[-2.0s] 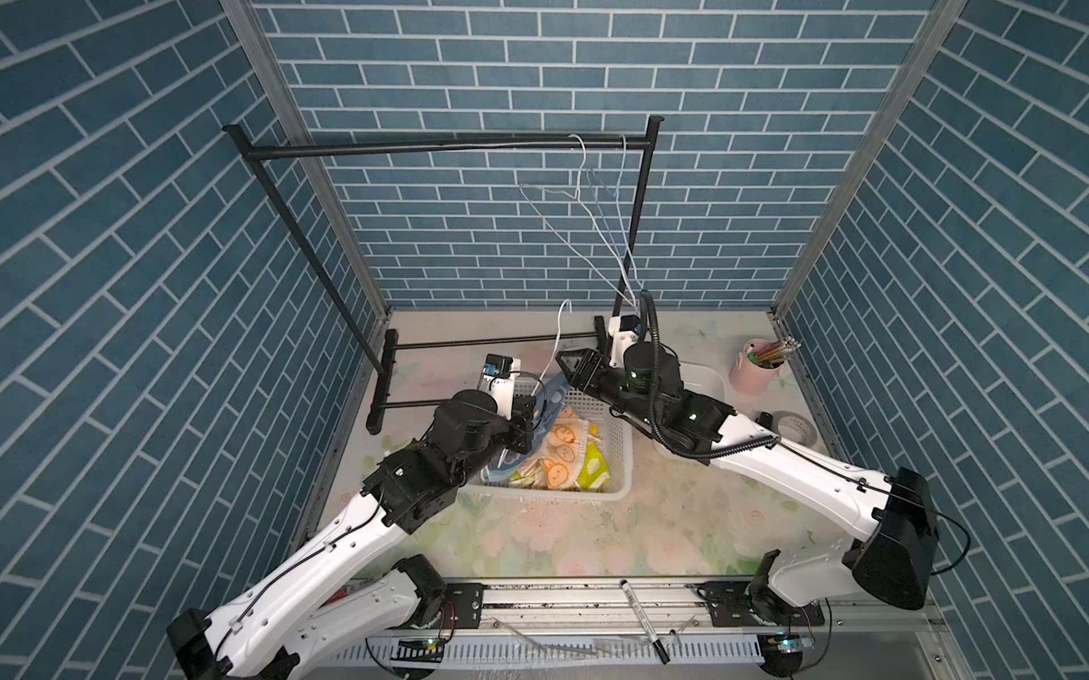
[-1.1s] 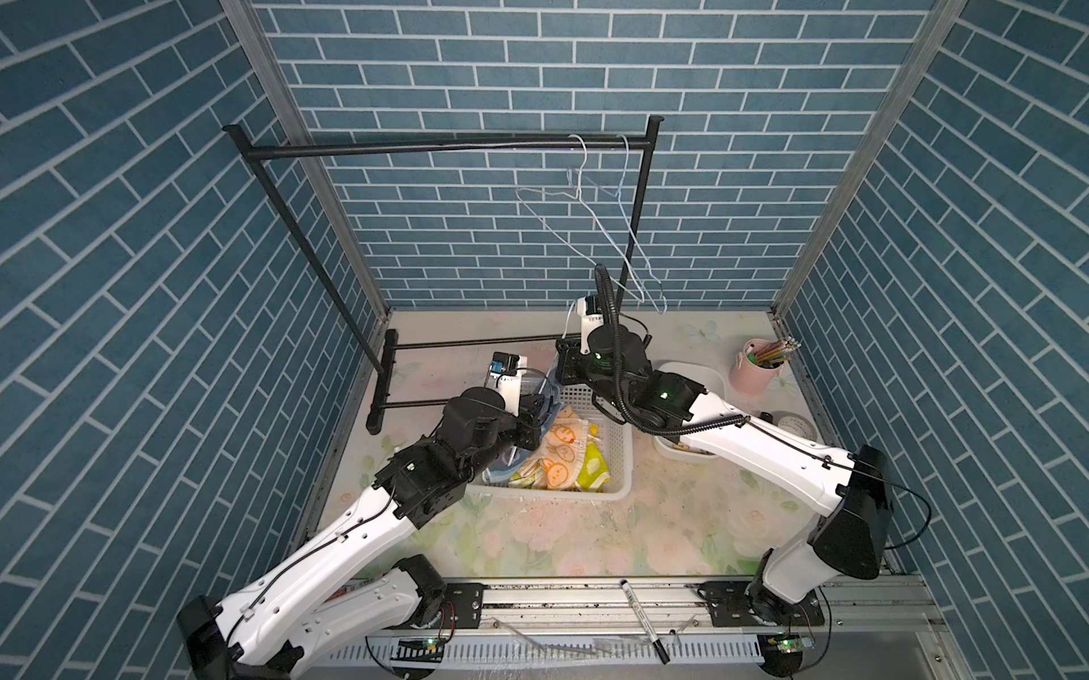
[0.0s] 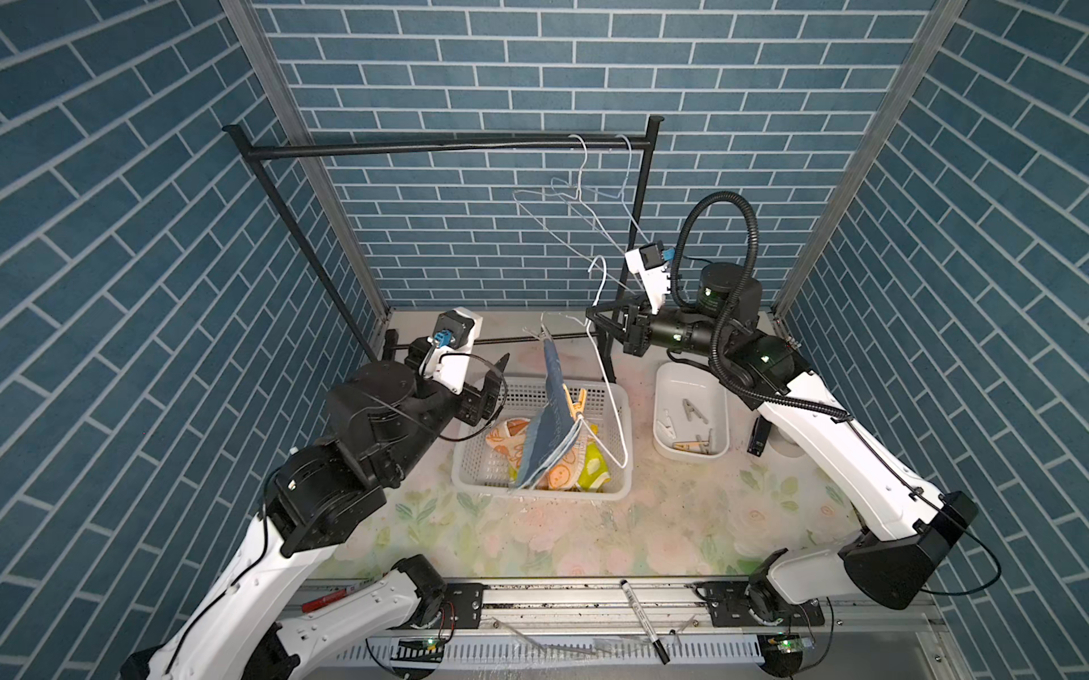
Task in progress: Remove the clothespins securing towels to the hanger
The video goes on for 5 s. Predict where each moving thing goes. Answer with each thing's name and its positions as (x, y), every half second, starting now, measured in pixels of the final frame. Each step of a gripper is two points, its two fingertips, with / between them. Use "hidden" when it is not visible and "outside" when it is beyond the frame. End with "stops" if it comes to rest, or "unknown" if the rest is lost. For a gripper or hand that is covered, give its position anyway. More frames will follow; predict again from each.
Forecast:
orange clothespin: (578, 405) (594, 391) (597, 396) (596, 396) (596, 399) (596, 405) (599, 403) (602, 404) (604, 405) hidden hidden
grey clothespin: (543, 328) (529, 322) (526, 337) hidden hidden hidden (482, 394) stops
left gripper: (482, 354)/(507, 355) (490, 327)/(509, 328) (543, 318)/(554, 330) (568, 315)/(574, 328) (586, 318)/(589, 328) (580, 339)/(582, 346) (576, 345)/(577, 351) stops
right gripper: (587, 309)/(589, 316) (597, 295)/(597, 301) (590, 301)/(590, 308) (590, 301)/(590, 308) (589, 307)/(590, 315) (637, 309)/(624, 332) (654, 367)/(640, 409) (628, 388)/(620, 417) (606, 398)/(603, 414) (605, 400)/(604, 410) (621, 403)/(623, 410)

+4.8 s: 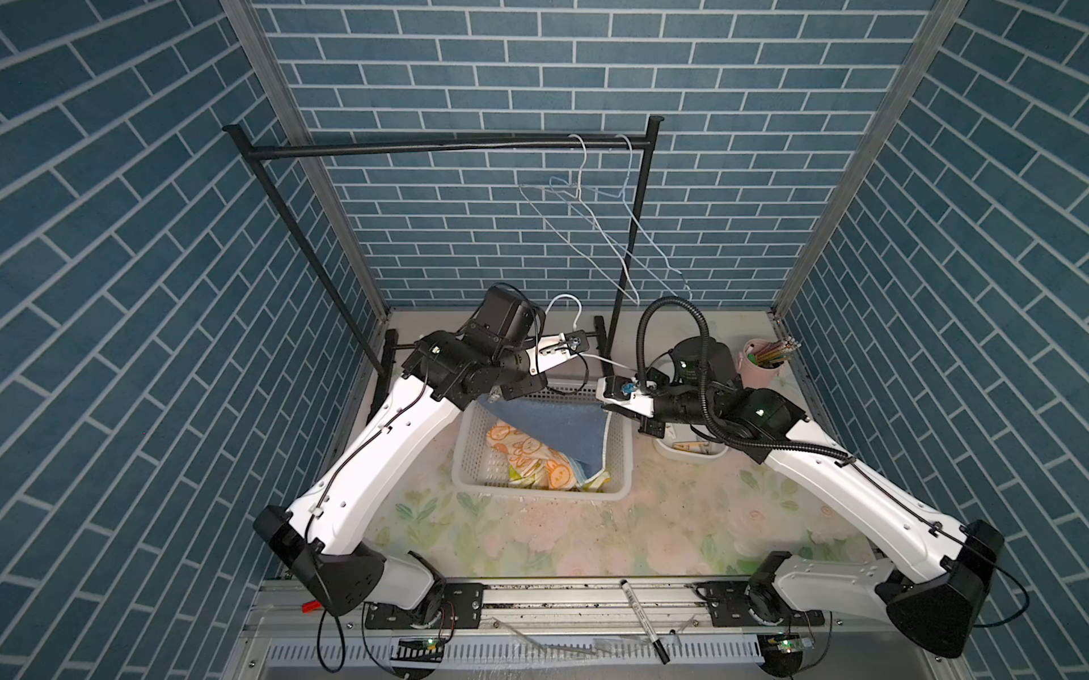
white wire hanger: (577, 374) (569, 368) (561, 362) (561, 362) (566, 367) (582, 382) (596, 392) (601, 391) (604, 389) (606, 389) (603, 398)
blue towel: (555, 432) (553, 429) (552, 427) (552, 428) (554, 430) (563, 433) (574, 435) (579, 434) (583, 437) (582, 429) (581, 421)
left gripper: (577, 347)/(578, 354) (567, 343)/(569, 350) (557, 339)/(560, 346) (557, 340)/(560, 347) (565, 345)/(568, 352) (590, 361)/(592, 368) (606, 372)/(608, 378) (610, 370)/(612, 378) (611, 367)/(613, 384) (557, 359)/(560, 381) (554, 363)/(556, 385)
right gripper: (604, 401)/(604, 408) (641, 405)/(644, 413) (678, 409)/(683, 417) (686, 401)/(695, 417) (686, 387)/(699, 408) (683, 370)/(680, 394) (648, 358)/(637, 387) (615, 357)/(614, 376) (607, 362)/(609, 369) (607, 378)/(608, 385) (603, 400)/(603, 407)

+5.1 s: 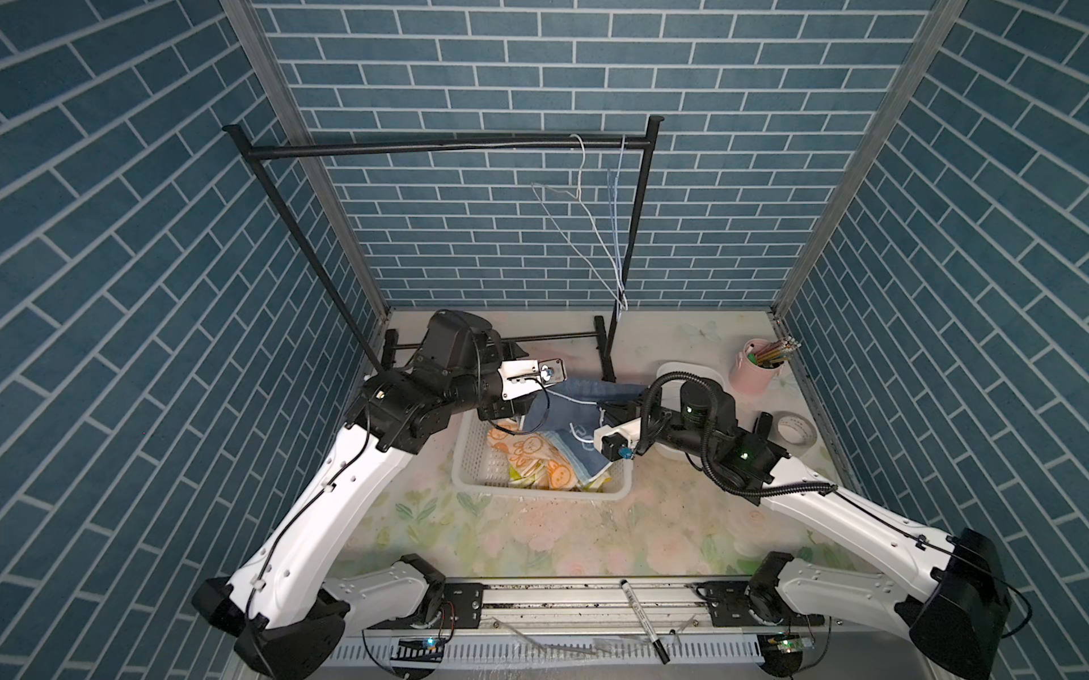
left gripper: (555, 364)/(556, 386) (558, 376)/(556, 396) (538, 384)/(534, 403) (535, 384)/(531, 401) stops
right gripper: (602, 405)/(602, 411) (596, 413)/(596, 420) (589, 422)/(589, 428) (587, 423)/(587, 429) (585, 424)/(585, 430) stops

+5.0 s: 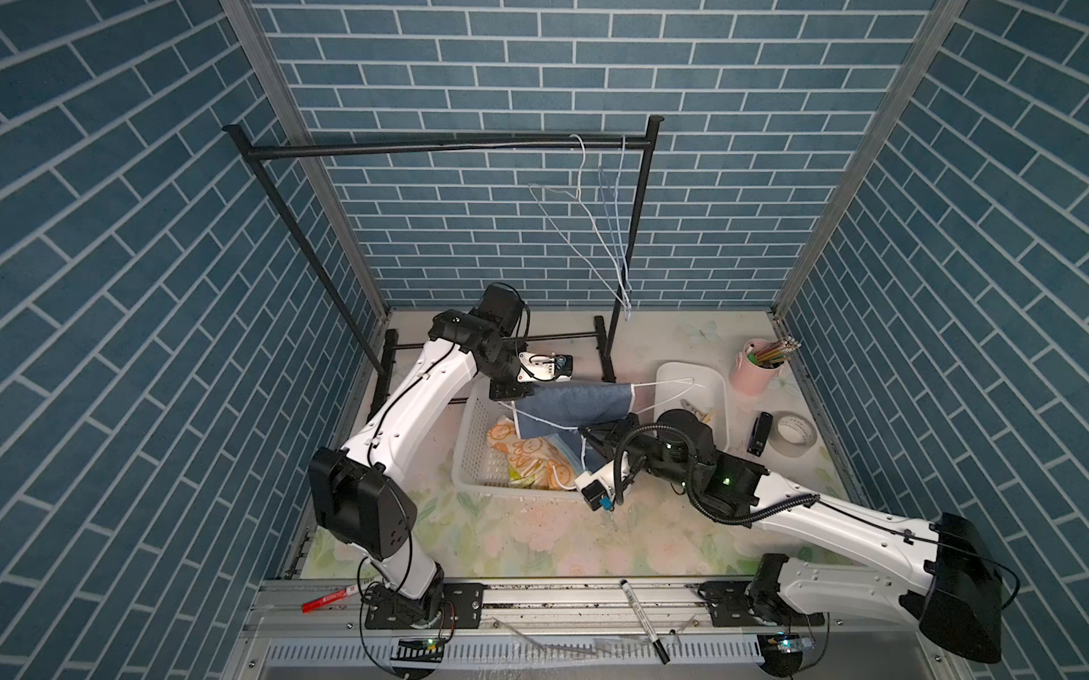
grey clothespin: hidden hidden (544, 399) (562, 392) (568, 385) (564, 383) (565, 382) hidden hidden (684, 409) (672, 413)
left gripper: (529, 389)/(528, 396) (532, 388)/(530, 395) (538, 393)/(538, 400) (557, 383)/(555, 390) (565, 378)/(563, 384) (561, 376)/(559, 383) (557, 370)/(560, 385) (520, 356)/(547, 370) (506, 376)/(524, 386) (500, 400)/(508, 408) (506, 415)/(511, 429)
right gripper: (578, 427)/(578, 433) (574, 427)/(574, 433) (573, 428)/(573, 435) (602, 415)/(594, 438) (594, 370)/(588, 399) (567, 374)/(566, 390) (565, 380)/(565, 388) (605, 378)/(606, 385) (654, 392)/(656, 399) (690, 402)/(692, 413) (686, 394)/(690, 417)

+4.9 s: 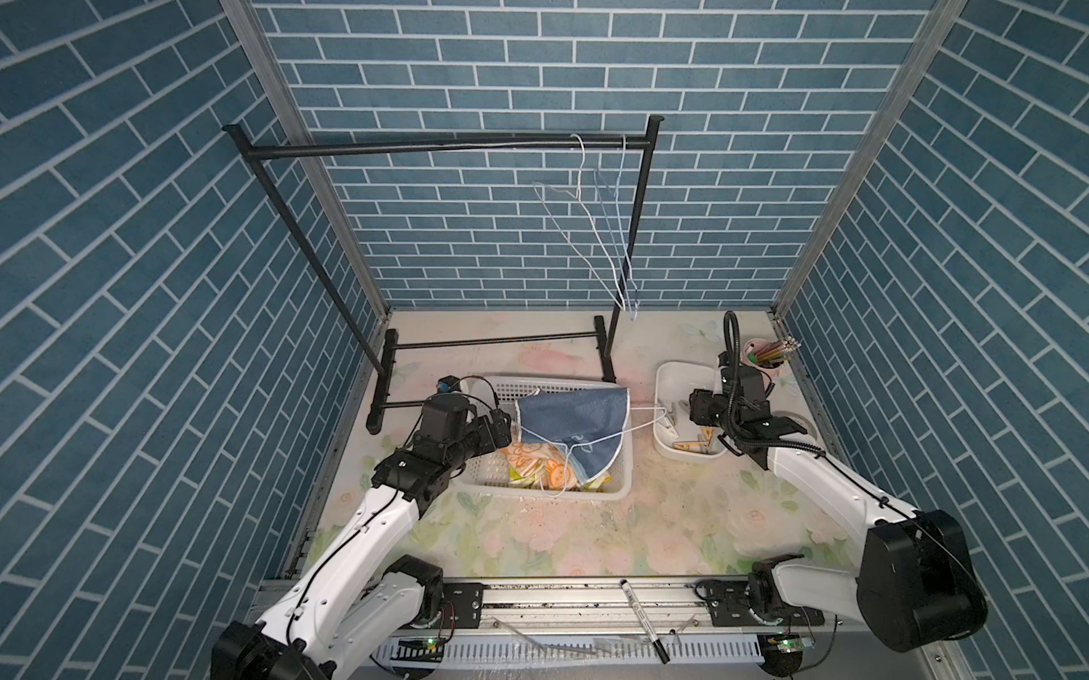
white wire hanger: (584, 430) (584, 430) (584, 430) (584, 430) (584, 430) (584, 430) (584, 430) (585, 421) (599, 392) stops
left gripper: (505, 415)/(511, 428) (509, 416)/(514, 430) (510, 416)/(514, 430) (511, 416)/(514, 430) (510, 416)/(514, 430) (507, 415)/(511, 429) (505, 415)/(511, 428) (499, 410)/(505, 422) (510, 410)/(514, 422) (520, 393)/(527, 405) (528, 380)/(538, 390)
right gripper: (689, 396)/(691, 418) (672, 388)/(683, 415) (620, 419)/(622, 443) (585, 436)/(586, 456) (563, 442)/(568, 459) (563, 442)/(568, 455) (560, 443)/(564, 451) (561, 430)/(563, 437) (585, 377)/(587, 384) stops

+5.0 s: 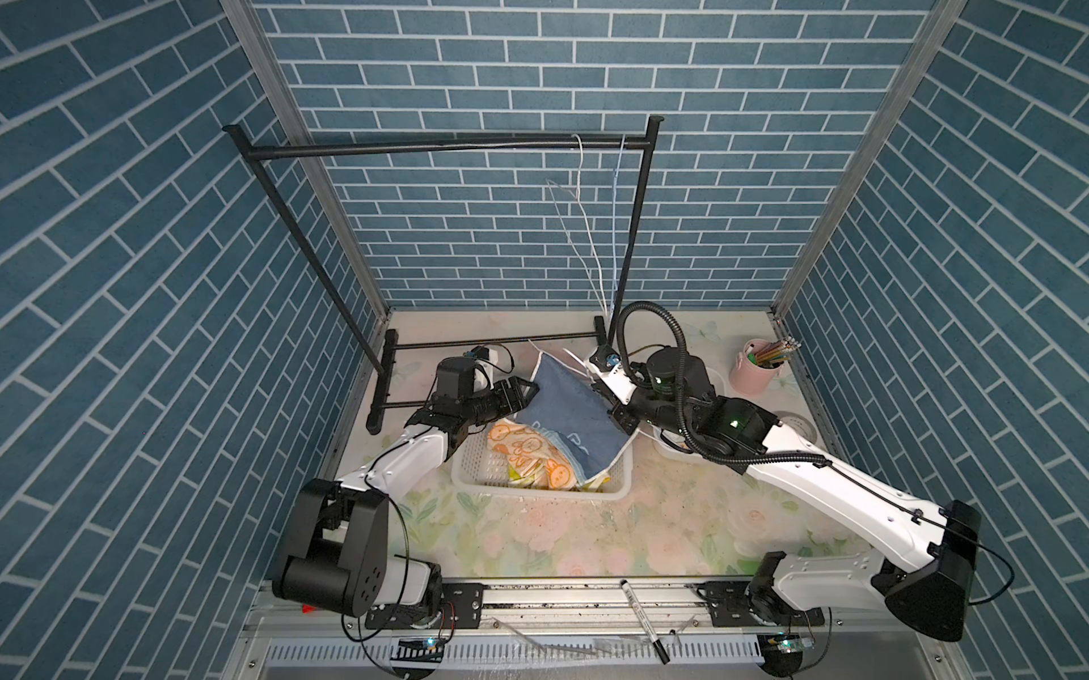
white wire hanger: (606, 391) (607, 391) (610, 391) (611, 391) (614, 391) (616, 393) (617, 394) (618, 396) (619, 398) (615, 412) (611, 416)
blue towel: (575, 415) (575, 415) (562, 404) (543, 374) (468, 377) (529, 379) (533, 399) (536, 419) (539, 439) stops
left gripper: (528, 379)/(538, 389) (533, 389)/(536, 394) (522, 365)/(525, 370) (507, 320)/(511, 325) (456, 282)/(463, 286) (497, 308)/(502, 313) (491, 331)/(502, 334) (485, 354)/(503, 356) (480, 377)/(504, 377) (549, 374)/(563, 397) (573, 380)/(580, 400)

